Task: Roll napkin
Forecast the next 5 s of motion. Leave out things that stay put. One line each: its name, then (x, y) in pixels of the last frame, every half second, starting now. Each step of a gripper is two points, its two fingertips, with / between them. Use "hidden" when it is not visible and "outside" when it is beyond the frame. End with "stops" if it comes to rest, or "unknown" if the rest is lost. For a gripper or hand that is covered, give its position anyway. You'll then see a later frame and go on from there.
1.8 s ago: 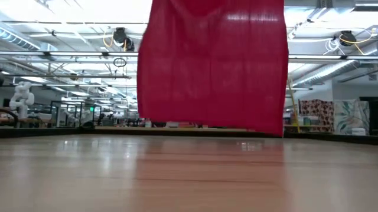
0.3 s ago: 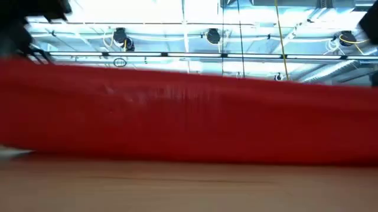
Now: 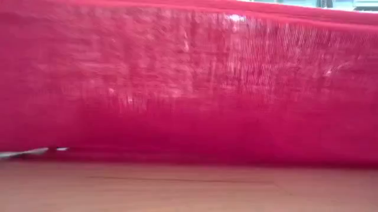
red cloth napkin: (189, 85) (195, 101) (208, 117) (203, 122) (200, 132) (200, 143) stops
robot's left gripper: outside (76, 45)/(76, 45) (101, 96)/(101, 96) (109, 98)/(109, 98) (114, 94)/(115, 97) (114, 102)/(115, 104) (100, 134)/(99, 135) (90, 138)/(89, 139) (102, 109)/(102, 110) (110, 124)/(110, 125) (112, 141)/(112, 142)
robot's right gripper: outside outside (300, 70)/(300, 70) (288, 93)/(288, 93) (286, 99)/(287, 97) (292, 104)/(293, 101) (288, 116)/(288, 116) (285, 159)/(285, 159) (256, 85)/(256, 85) (261, 113)/(261, 113) (255, 157)/(255, 157)

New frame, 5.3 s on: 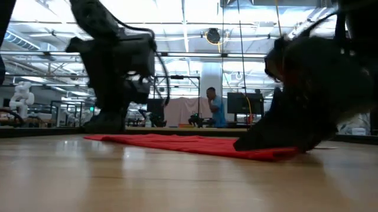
red cloth napkin: (200, 145) (203, 145) (202, 147) (202, 148) (197, 148) (185, 147) (177, 147) stops
robot's left gripper: (124, 130)/(123, 131) (102, 128)/(103, 128) (115, 135)/(115, 136) (134, 114)/(135, 115) (130, 135)/(130, 135) (143, 133)/(143, 134) (157, 84)/(157, 84) (154, 96)/(154, 96) (141, 111)/(146, 111) (150, 105)/(157, 103) (142, 106)/(151, 105)
robot's right gripper: (234, 145)/(234, 145) (235, 89)/(235, 89) (234, 159)/(234, 159) (212, 98)/(212, 98) (212, 104)/(213, 104) (191, 148)/(191, 148) (221, 82)/(221, 82) (241, 99)/(241, 99) (231, 111)/(231, 111) (225, 118)/(225, 118) (219, 111)/(219, 111)

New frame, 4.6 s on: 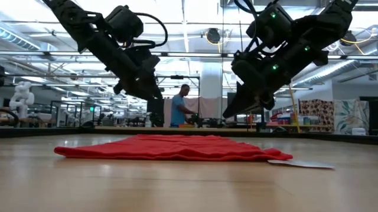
robot's left gripper: (155, 101)/(162, 98) (140, 107)/(150, 105) (133, 108)/(149, 107) (138, 117)/(153, 118) (141, 120)/(154, 120) (148, 118)/(161, 115) (143, 121)/(156, 118) (143, 122)/(156, 119) (147, 117)/(159, 115) (142, 121)/(152, 121) (144, 117)/(151, 120)
robot's right gripper: (223, 116)/(223, 116) (219, 113)/(219, 113) (214, 124)/(219, 126) (210, 116)/(219, 120) (208, 111)/(219, 117) (210, 113)/(221, 119) (203, 108)/(214, 113) (209, 115)/(219, 120) (208, 122)/(218, 125) (213, 121)/(222, 120) (203, 131)/(207, 133)

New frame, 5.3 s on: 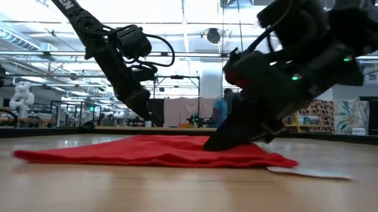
red cloth napkin: (171, 151) (195, 151) (206, 155) (196, 166) (192, 171) (192, 171) (192, 171) (193, 170) stops
robot's left gripper: (141, 113)/(148, 120) (135, 119)/(146, 122) (135, 124)/(146, 128) (140, 126)/(150, 129) (141, 124)/(151, 127) (137, 129)/(148, 131) (136, 130)/(147, 131) (136, 136)/(146, 141) (139, 140)/(142, 143) (148, 138)/(148, 138) (158, 132)/(158, 132)
robot's right gripper: (213, 160)/(213, 160) (226, 155)/(226, 155) (236, 83)/(236, 83) (255, 129)/(254, 132) (257, 84)/(256, 94) (249, 89)/(249, 91) (253, 98)/(254, 100) (242, 81)/(244, 88) (239, 83)/(241, 89) (225, 101)/(235, 102) (225, 122)/(236, 126)

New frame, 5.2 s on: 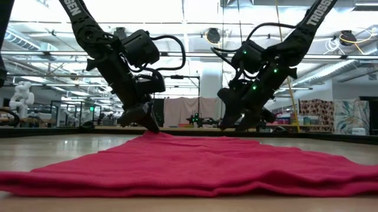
red cloth napkin: (194, 167) (194, 167) (192, 168) (189, 167) (188, 169) (186, 172) (185, 173) (190, 156) (195, 140) (199, 127) (200, 124)
robot's left gripper: (158, 131)/(158, 131) (159, 131)/(159, 131) (159, 131)/(159, 131) (158, 130)/(158, 130) (149, 114)/(154, 118) (149, 123)/(156, 126) (149, 130)/(156, 133) (151, 140)/(153, 142) (159, 116)/(159, 116) (161, 87)/(161, 87) (162, 88)/(162, 88)
robot's right gripper: (221, 129)/(233, 133) (214, 137)/(226, 139) (216, 140)/(225, 141) (220, 140)/(220, 140) (218, 137)/(218, 137) (218, 135)/(218, 135) (218, 135)/(218, 135) (218, 134)/(218, 134) (217, 113)/(218, 113) (215, 83)/(215, 83) (217, 85)/(218, 85)

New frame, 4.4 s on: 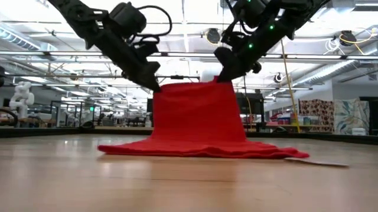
red cloth napkin: (198, 127) (200, 125) (201, 122) (202, 120) (204, 120) (204, 115) (204, 111) (204, 106) (204, 106) (203, 113) (202, 120)
robot's left gripper: (160, 90)/(160, 90) (161, 90)/(161, 90) (159, 84)/(159, 84) (150, 83)/(150, 83) (150, 81)/(150, 81) (155, 60)/(155, 60) (145, 50)/(145, 50) (165, 37)/(165, 37) (156, 17)/(156, 17) (133, 35)/(133, 35) (126, 58)/(125, 57)
robot's right gripper: (216, 82)/(217, 82) (217, 86)/(217, 86) (228, 86)/(228, 86) (240, 82)/(240, 82) (242, 91)/(242, 91) (237, 77)/(237, 77) (243, 64)/(243, 64) (226, 48)/(226, 48) (232, 23)/(232, 23) (237, 48)/(237, 48) (253, 78)/(253, 78)

